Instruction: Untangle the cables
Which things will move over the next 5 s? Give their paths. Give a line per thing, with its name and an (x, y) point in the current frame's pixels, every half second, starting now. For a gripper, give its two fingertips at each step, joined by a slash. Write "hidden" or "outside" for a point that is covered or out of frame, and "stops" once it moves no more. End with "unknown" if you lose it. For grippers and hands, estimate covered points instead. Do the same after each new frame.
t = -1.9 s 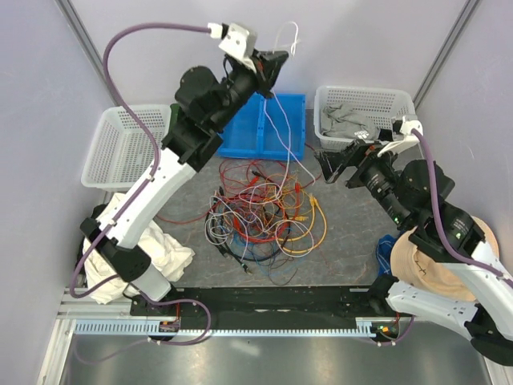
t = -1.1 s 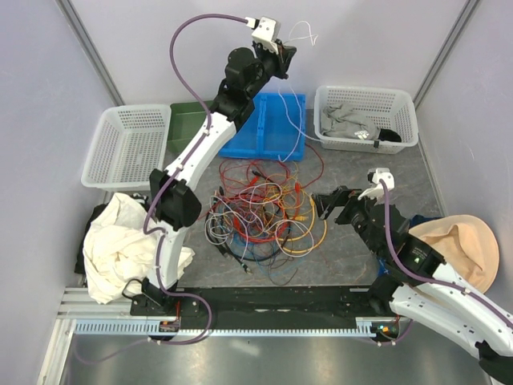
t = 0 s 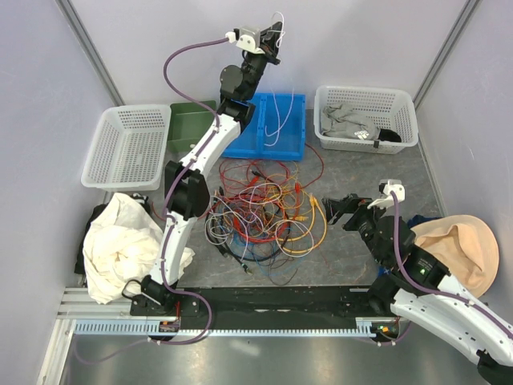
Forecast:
white cable: (279, 90) (281, 107) (285, 107) (285, 116) (285, 125) (284, 133) (284, 138) stops
white cable: (275, 221) (275, 221) (275, 221) (275, 221) (275, 221) (275, 221) (275, 221) (275, 221) (275, 221) (275, 219) (279, 208)
robot's left gripper: (281, 23)/(281, 23) (283, 49)/(283, 49) (284, 57)/(284, 57) (295, 94)/(303, 97) (281, 92)/(283, 92) (276, 102)/(295, 105) (268, 117)/(291, 120) (265, 183)/(290, 185) (255, 201)/(279, 203) (267, 191)/(267, 191) (279, 165)/(279, 165)
robot's right gripper: (324, 198)/(349, 200) (323, 199)/(348, 200) (321, 199)/(347, 200) (323, 199)/(347, 200) (322, 200)/(345, 201) (321, 200)/(344, 202) (318, 202)/(341, 204) (310, 210)/(334, 211) (307, 213)/(330, 214) (309, 212)/(331, 214) (295, 207)/(315, 203)

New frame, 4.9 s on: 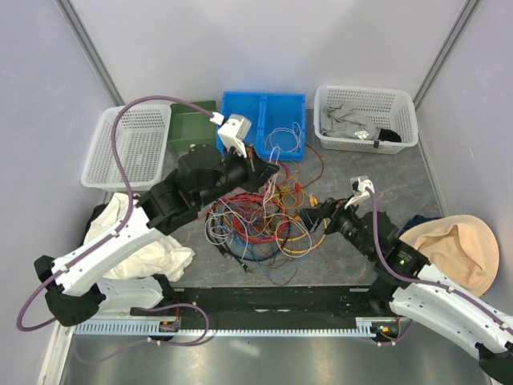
white cable: (279, 209) (281, 204) (292, 188) (312, 176) (302, 171) (278, 184) (279, 193) (277, 201) stops
robot's left gripper: (278, 167)/(278, 167) (284, 155)/(284, 155) (280, 155)/(280, 155) (244, 189)/(255, 194) (232, 191)/(251, 199) (230, 184)/(249, 193) (242, 172)/(260, 188) (264, 167)/(282, 186) (258, 158)/(275, 181) (291, 177)/(295, 182) (281, 167)/(281, 167)
robot's right gripper: (297, 209)/(317, 205) (273, 197)/(290, 189) (275, 196)/(275, 196) (325, 128)/(325, 128) (312, 117)/(312, 117) (278, 140)/(278, 140) (289, 160)/(289, 160) (282, 167)/(282, 167) (286, 170)/(286, 170) (290, 169)/(290, 169) (293, 170)/(293, 170)

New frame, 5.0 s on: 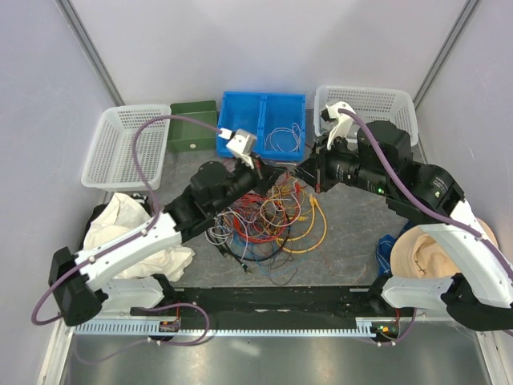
white cable: (278, 202) (279, 193) (270, 160) (277, 130) (277, 105) (277, 79) (278, 75) (277, 72) (283, 106) (279, 127) (280, 131)
robot's left gripper: (285, 167)/(285, 167) (290, 172)/(294, 174) (223, 168)/(250, 172) (186, 193)/(211, 193) (193, 207)/(218, 206) (197, 212)/(221, 211) (201, 217)/(224, 215) (202, 217)/(225, 216) (205, 220)/(229, 218) (210, 221)/(233, 219) (211, 221)/(234, 218)
robot's right gripper: (292, 170)/(292, 170) (287, 152)/(287, 152) (270, 109)/(270, 109) (289, 53)/(289, 53) (296, 19)/(296, 19) outside outside (293, 1)/(293, 1) (290, 38)/(290, 38) (283, 86)/(283, 86) (300, 127)/(300, 127)

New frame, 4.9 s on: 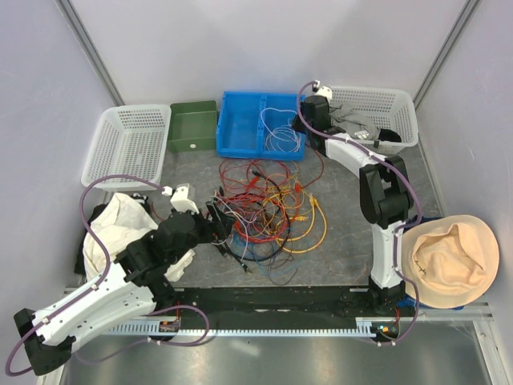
thin orange wire: (275, 201) (275, 201) (275, 201) (275, 201) (275, 201) (275, 199) (275, 198) (275, 199) (279, 195) (275, 170) (283, 140)
robot's left gripper: (211, 221)/(234, 218) (212, 223)/(234, 219) (213, 224)/(236, 221) (223, 216)/(247, 214) (229, 213)/(251, 211) (219, 212)/(241, 210) (227, 190)/(245, 200) (261, 192)/(275, 212) (282, 177)/(297, 195) (283, 153)/(283, 153) (275, 96)/(275, 96)
robot's right gripper: (296, 120)/(296, 120) (297, 109)/(297, 109) (283, 119)/(303, 124) (283, 163)/(302, 165) (275, 197)/(291, 195) (272, 190)/(272, 190) (280, 172)/(280, 172) (275, 177)/(275, 177) (272, 178)/(272, 178) (311, 172)/(327, 164) (295, 199)/(316, 193)

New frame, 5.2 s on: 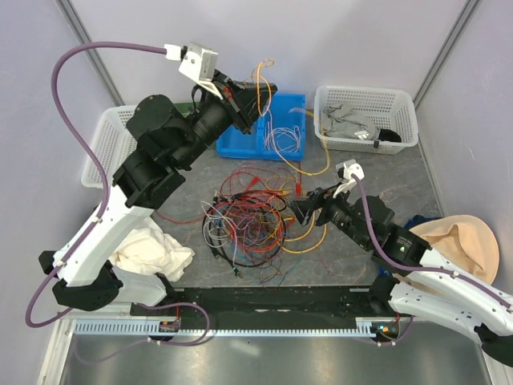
thin orange wire: (290, 132) (273, 126) (261, 114) (252, 113) (246, 110) (238, 116) (247, 121) (246, 123) (246, 126) stops
robot's left gripper: (275, 85)/(275, 85) (264, 81)/(264, 81) (246, 101)/(246, 101) (232, 89)/(232, 89) (232, 92)/(232, 92) (216, 93)/(216, 93) (240, 105)/(240, 105) (236, 113)/(243, 113) (217, 113)/(236, 111) (250, 102)/(267, 98) (263, 120)/(272, 118)
robot's right gripper: (288, 200)/(307, 193) (296, 192)/(315, 185) (301, 197)/(321, 190) (300, 205)/(319, 198) stops

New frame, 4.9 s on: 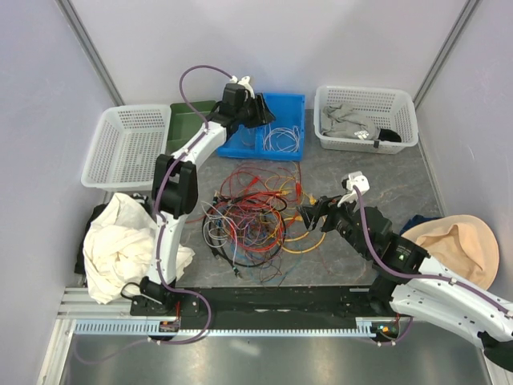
thin orange and pink wire: (268, 215) (268, 215) (268, 215) (268, 215) (269, 209) (286, 153) (299, 158) (300, 160) (311, 162) (287, 156) (240, 141)
robot's left gripper: (264, 121)/(274, 119) (247, 122)/(256, 119) (225, 120)/(238, 115) (233, 179)/(246, 178) (218, 205)/(230, 204) (210, 206)/(222, 205) (228, 189)/(246, 198) (264, 193)/(279, 213) (280, 202)/(281, 202) (238, 147)/(238, 147) (228, 91)/(228, 91)
robot's right gripper: (299, 206)/(319, 200) (298, 207)/(318, 201) (297, 208)/(318, 202) (279, 233)/(295, 226) (271, 229)/(277, 228) (286, 147)/(286, 147) (294, 149)/(294, 149) (298, 152)/(298, 152) (315, 158)/(315, 158) (326, 189)/(347, 178) (313, 201)/(339, 192)

